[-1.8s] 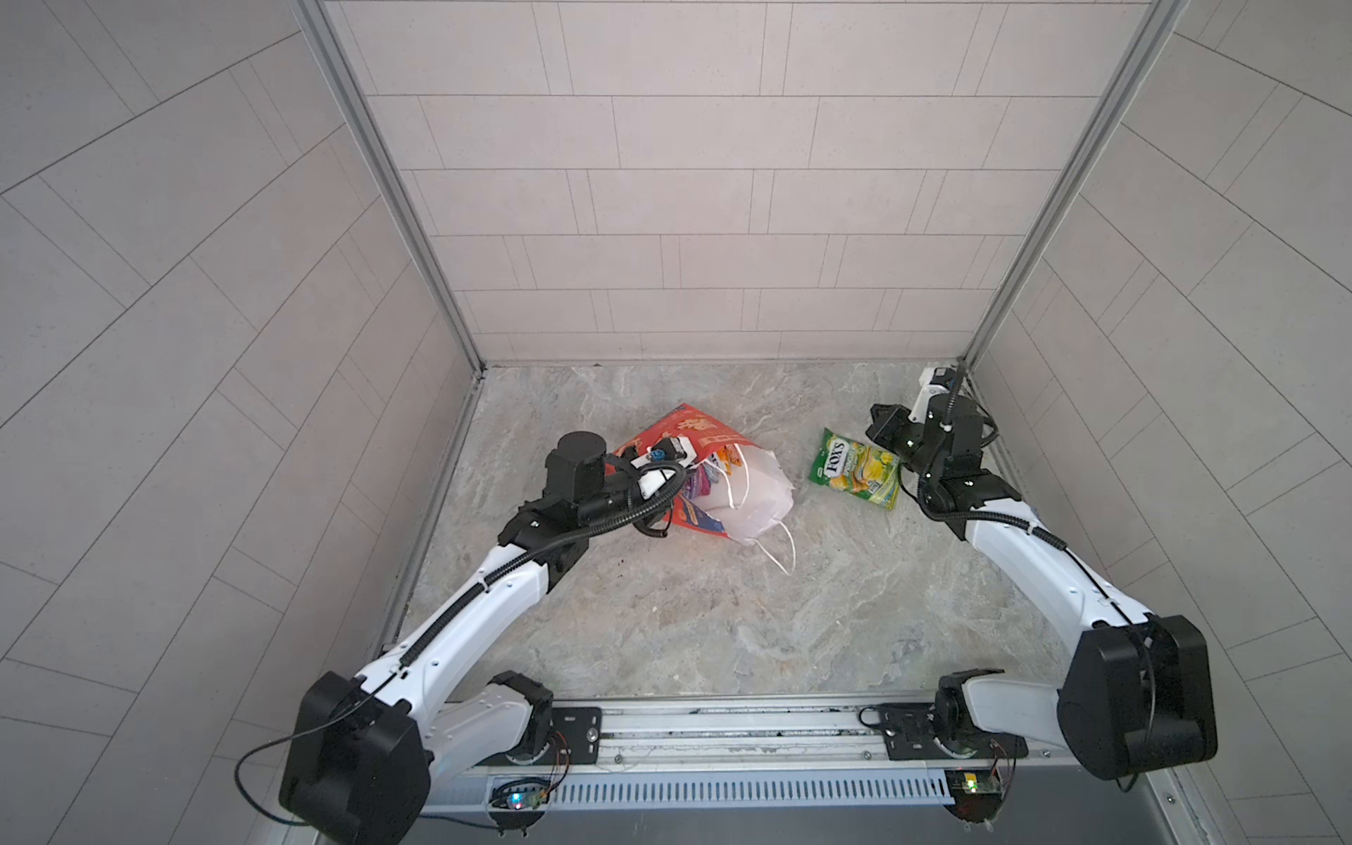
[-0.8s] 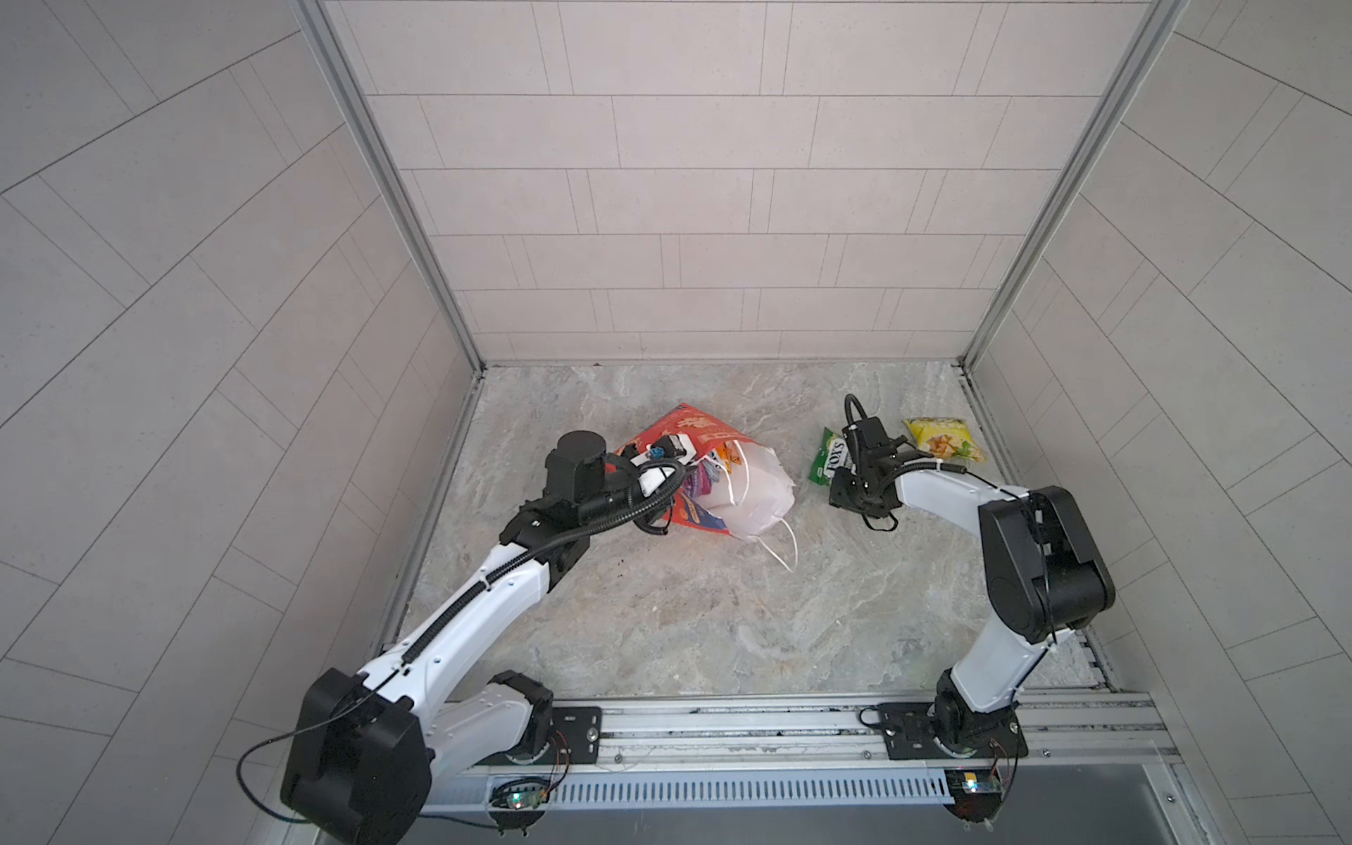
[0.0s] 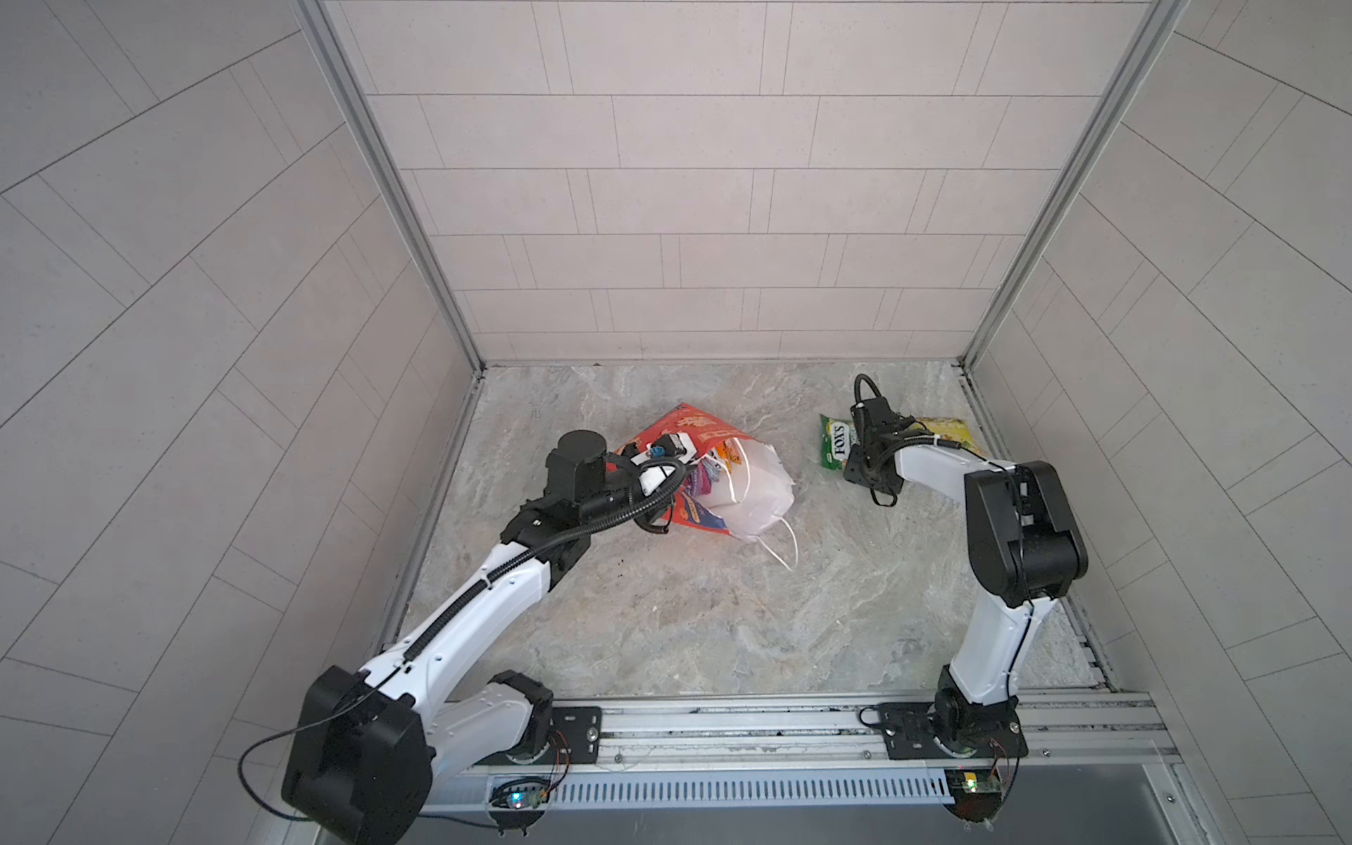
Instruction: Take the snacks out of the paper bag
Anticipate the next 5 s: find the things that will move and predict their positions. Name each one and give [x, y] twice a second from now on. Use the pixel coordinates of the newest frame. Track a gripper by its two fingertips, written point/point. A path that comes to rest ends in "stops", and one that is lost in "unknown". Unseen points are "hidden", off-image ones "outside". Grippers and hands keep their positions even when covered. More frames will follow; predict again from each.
right gripper: [845, 475]/[849, 463] [849, 467]/[853, 454] [799, 451]/[801, 434] [811, 458]/[813, 443] [813, 454]/[815, 437] [792, 466]/[791, 449] [738, 491]/[741, 476] [707, 491]/[715, 471] [696, 485]/[706, 465] [710, 478]/[715, 468] [729, 499]/[733, 490]

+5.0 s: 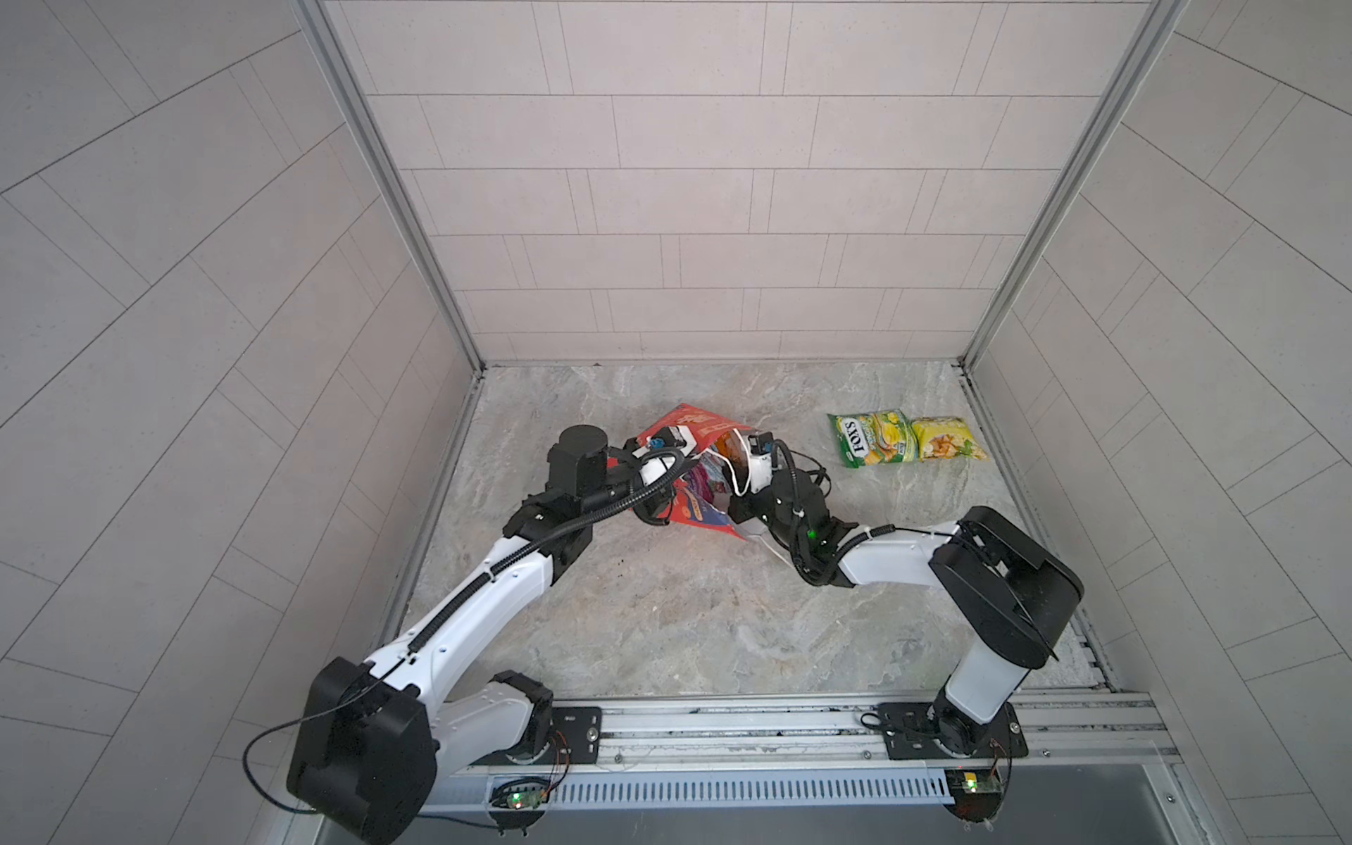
teal snack packet: [708, 475] [714, 475] [716, 473] [716, 473] [716, 473] [726, 471] [750, 467] [803, 450] [879, 425] [948, 449] [961, 494]
left gripper: [689, 444]/[693, 450] [689, 444]/[693, 450] [689, 444]/[693, 450] [689, 442]/[693, 448] [689, 442]/[693, 448] [688, 440]/[692, 447] [687, 437]/[691, 444] [681, 428]/[686, 434] [673, 420]/[678, 426] [672, 425]/[676, 431] [674, 439]/[678, 446]
right gripper: [729, 499]/[733, 490] [746, 499]/[750, 488] [746, 494]/[756, 482] [742, 496]/[753, 478] [740, 491]/[747, 475] [750, 483]/[754, 476] [771, 477]/[775, 471] [820, 458]/[824, 452] [888, 432]/[893, 426] [946, 452]/[950, 444] [961, 488]/[965, 482]

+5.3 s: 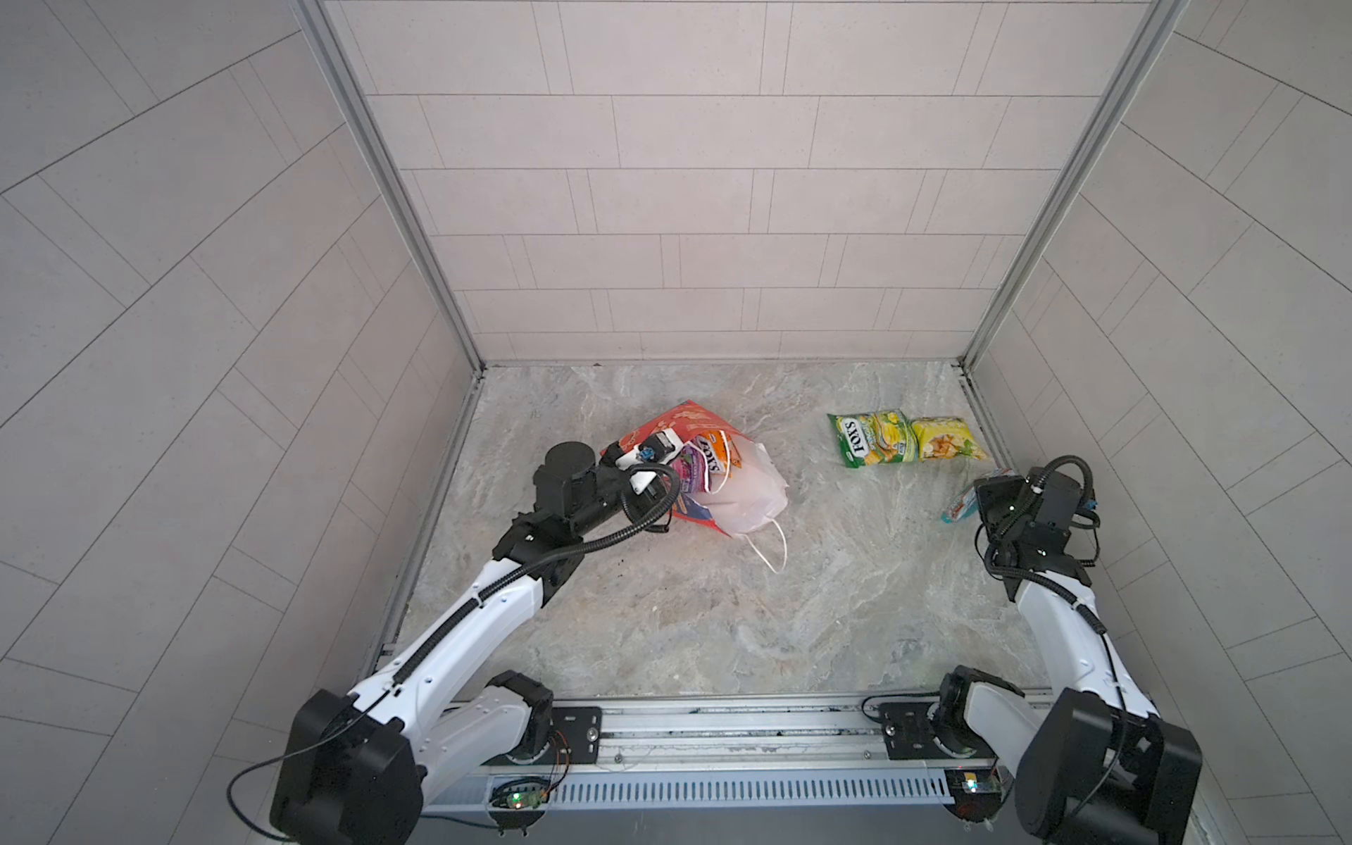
right gripper: [974, 488]/[978, 482] [980, 488]/[984, 482] [982, 508]/[986, 501] [978, 521]/[984, 514] [977, 523]/[983, 517] [982, 511]/[990, 504] [996, 480]/[1009, 464] [854, 460]/[867, 448] [763, 480]/[778, 470] [742, 479]/[754, 466] [727, 486]/[740, 472]

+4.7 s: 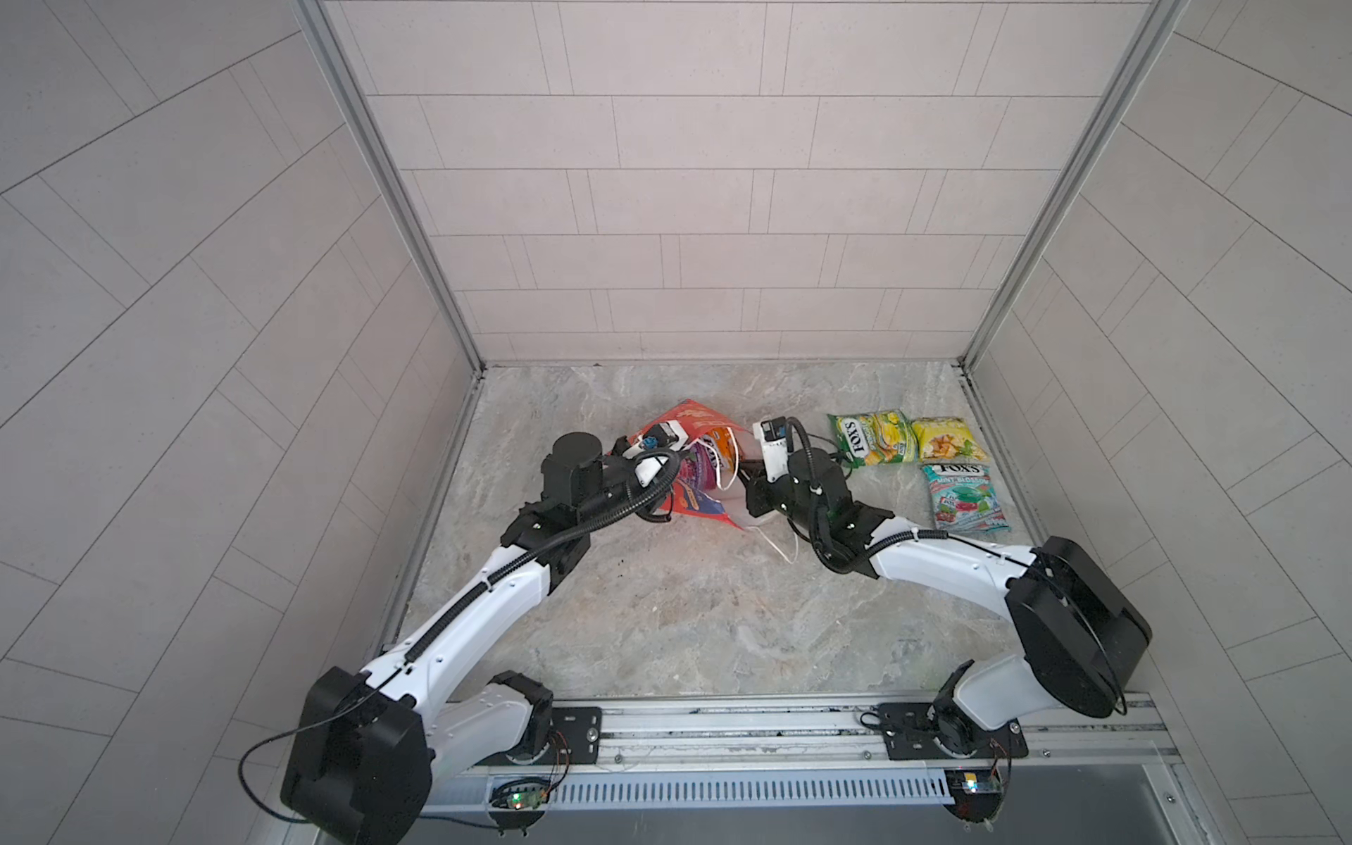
purple snack packet: [695, 473] [695, 477] [695, 480] [695, 480] [692, 479] [695, 477] [705, 475] [717, 468] [736, 467] [778, 474] [820, 482]
right gripper: [737, 475]/[748, 461] [719, 496]/[733, 483] [712, 494]/[725, 475] [701, 481]/[713, 462] [689, 477]/[699, 461] [697, 475]/[703, 465] [718, 479]/[723, 470] [736, 478]/[741, 470] [758, 471]/[763, 465] [806, 478]/[811, 473] [853, 486]/[860, 482]

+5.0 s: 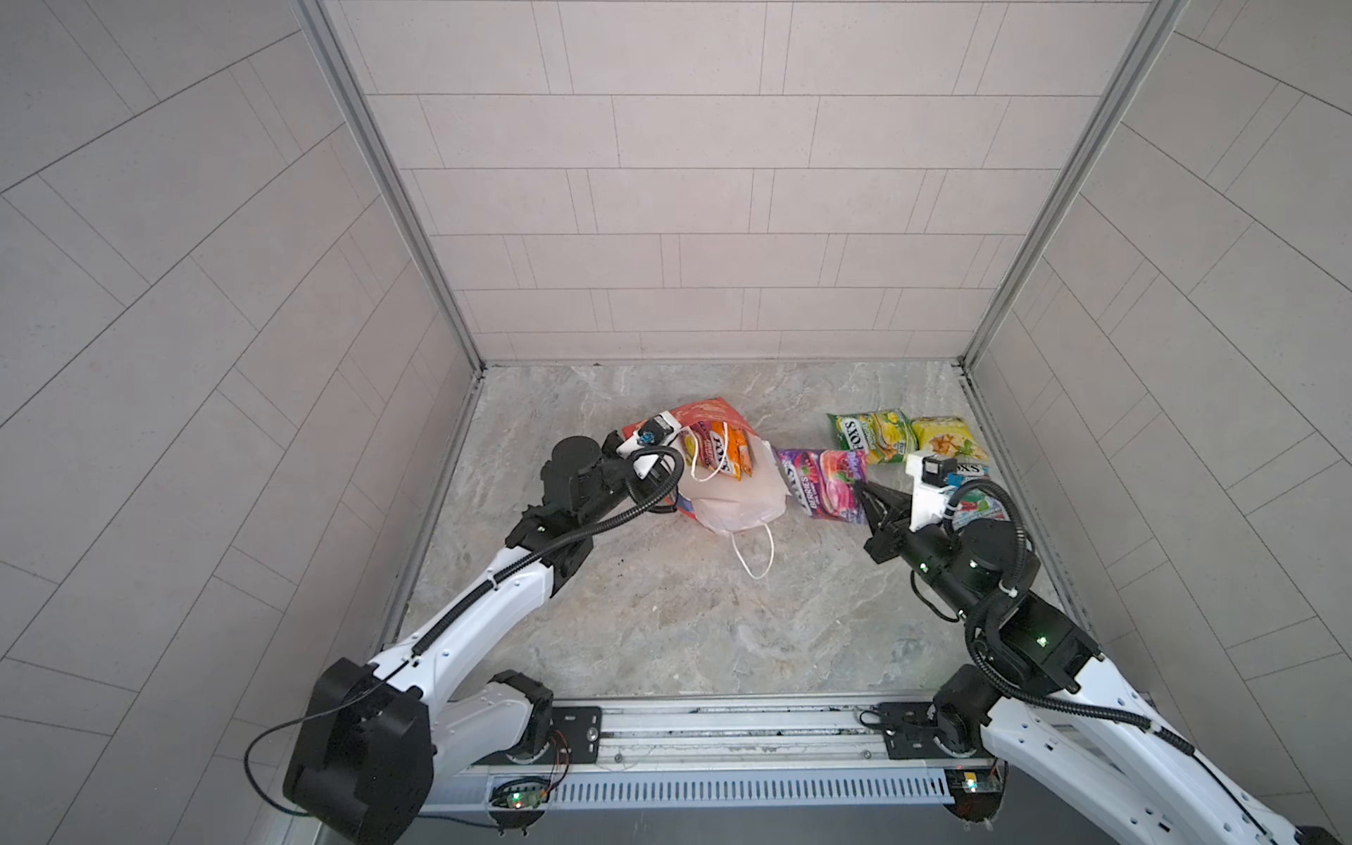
purple snack packet: [820, 482] [881, 471] [883, 496] [884, 493] [875, 501] [875, 501] [877, 501] [890, 501] stops
right gripper: [853, 486]/[860, 482] [897, 468]/[903, 464] [890, 487]/[894, 481] [900, 478]/[904, 468] [890, 482]/[898, 459] [812, 511]/[814, 492] [819, 507]/[821, 492] [833, 507]/[837, 492] [839, 502]/[843, 487] [841, 493]/[845, 478] [836, 480]/[835, 461]

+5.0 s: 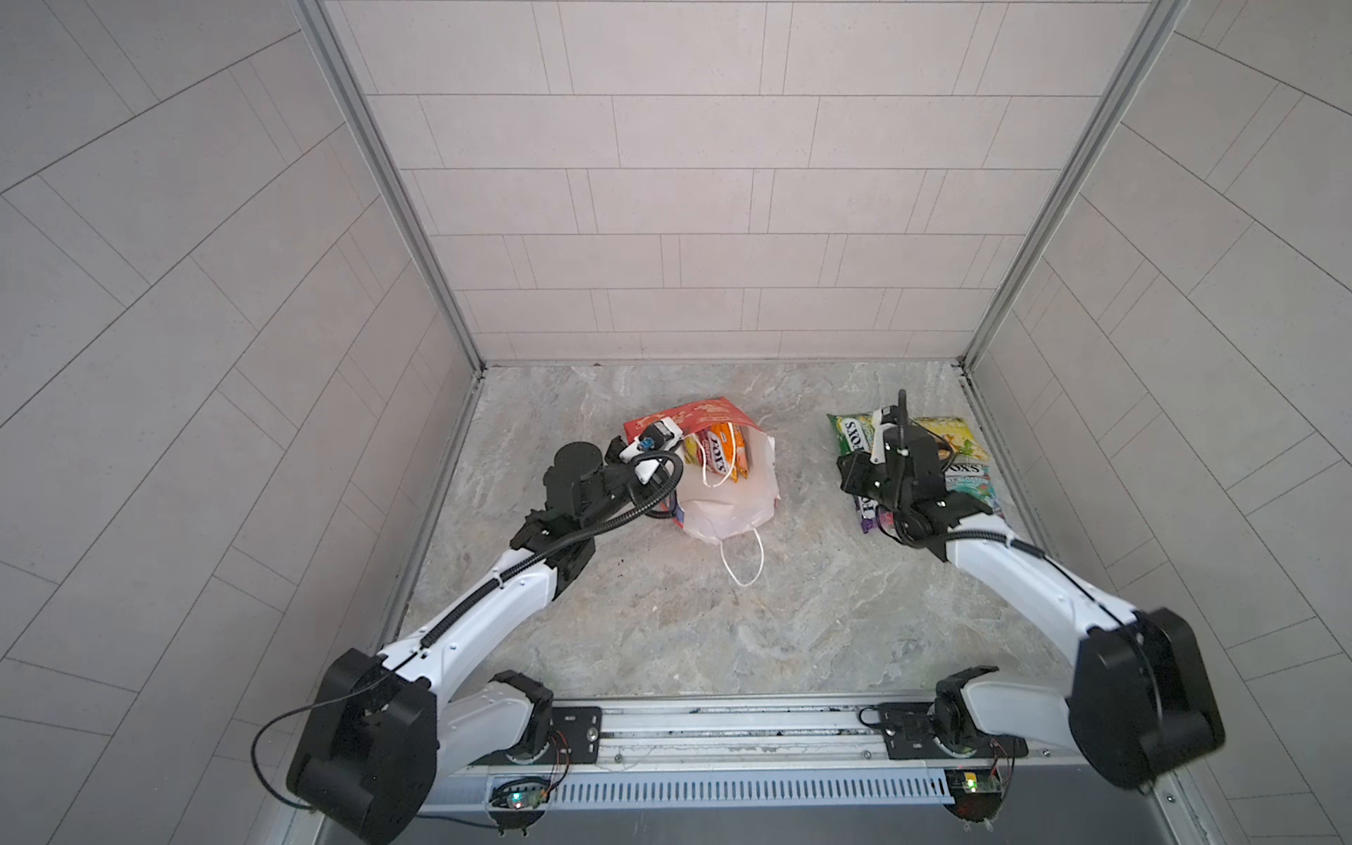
right gripper: [841, 480]/[839, 461] [769, 481]/[777, 471] [734, 480]/[748, 469] [718, 481]/[733, 466] [712, 473]/[727, 456] [708, 473]/[723, 456] [709, 475]/[723, 458] [710, 477]/[723, 460] [718, 477]/[729, 461] [702, 462]/[716, 445] [702, 462]/[715, 443]

